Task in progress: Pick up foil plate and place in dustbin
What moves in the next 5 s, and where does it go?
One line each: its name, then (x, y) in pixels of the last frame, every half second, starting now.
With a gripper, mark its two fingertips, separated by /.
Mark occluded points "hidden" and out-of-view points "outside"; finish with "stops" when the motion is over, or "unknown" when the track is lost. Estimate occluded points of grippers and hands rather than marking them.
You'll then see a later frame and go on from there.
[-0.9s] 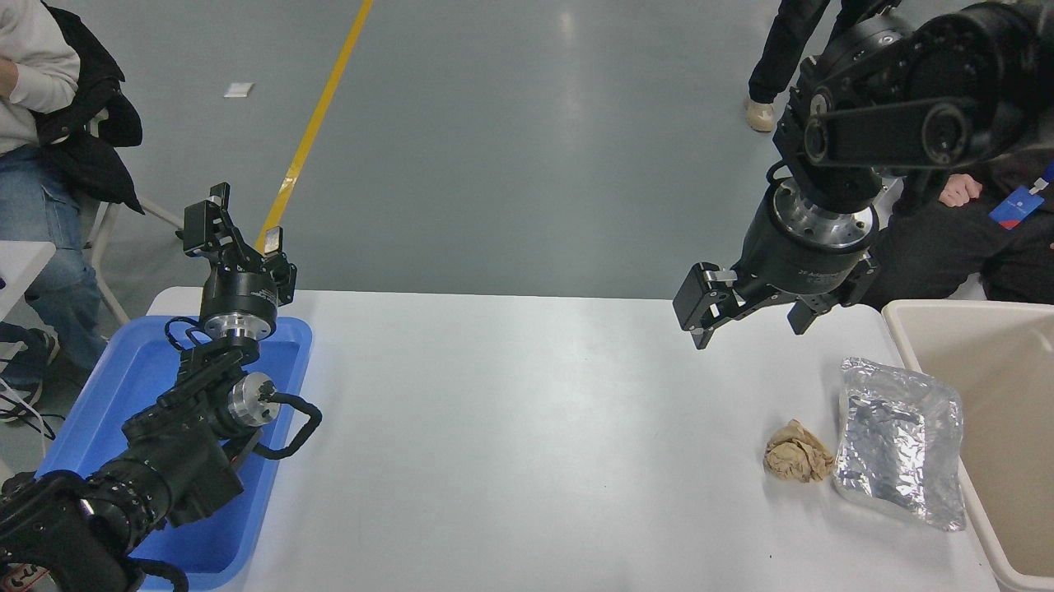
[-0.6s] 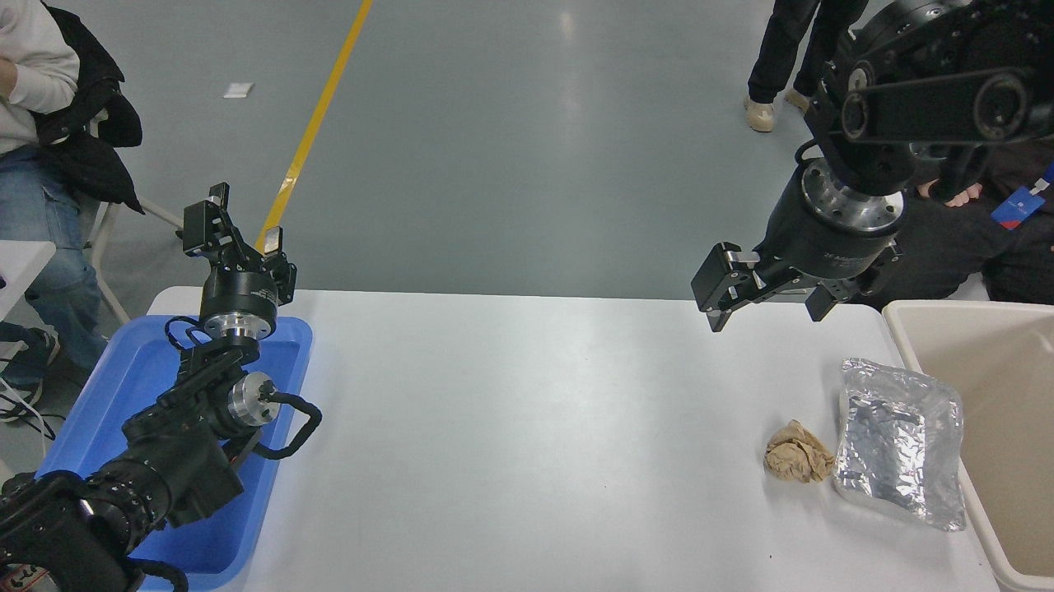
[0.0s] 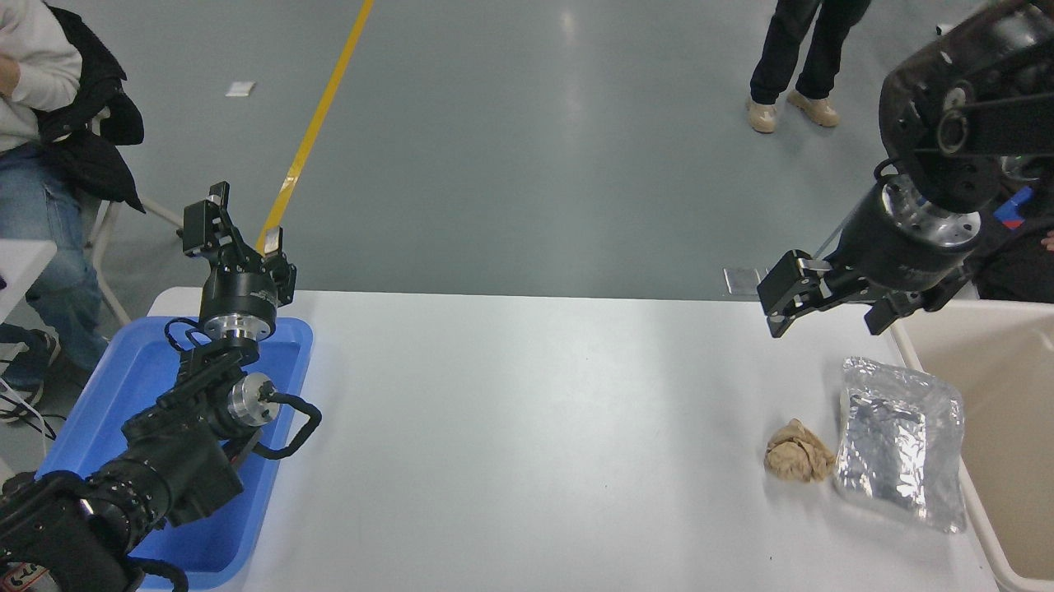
silver foil plate: (899, 442) (899, 442) (899, 442) (899, 442) (906, 444) (917, 398) (924, 282) (921, 237) (929, 214) (985, 254) (1051, 337)
robot's right gripper: (785, 334)/(876, 331) (896, 392)/(983, 401) (931, 450)/(1014, 462) (917, 457)/(986, 476) (954, 470)/(954, 470) (968, 411)/(968, 411) (984, 290)/(984, 290) (974, 221)/(974, 221) (995, 184)/(995, 184) outside outside

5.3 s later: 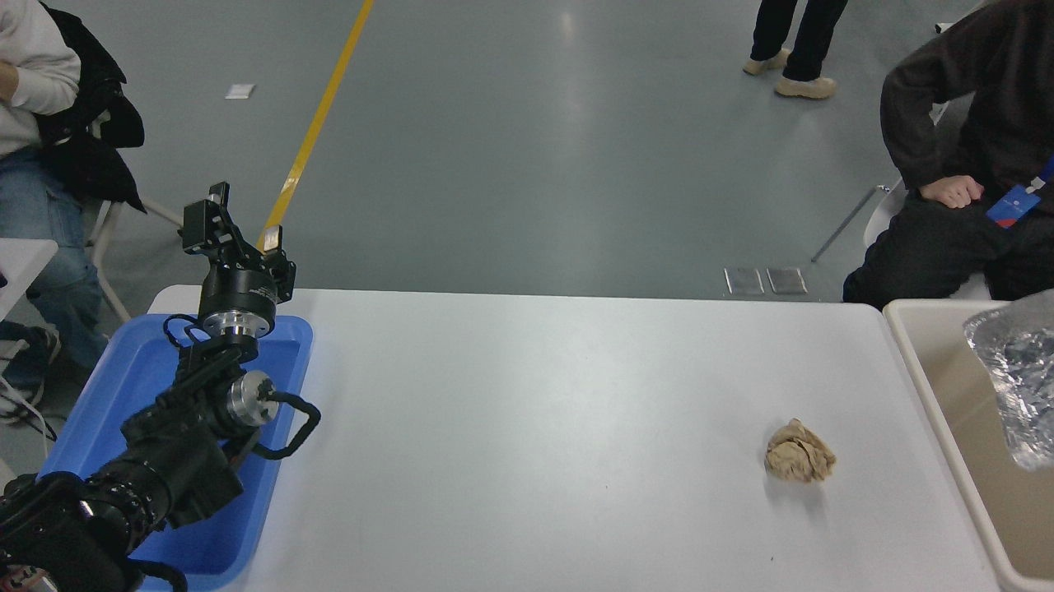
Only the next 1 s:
silver foil plate: (1047, 378) (1022, 413) hidden
robot's right gripper: outside outside (1035, 389)/outside

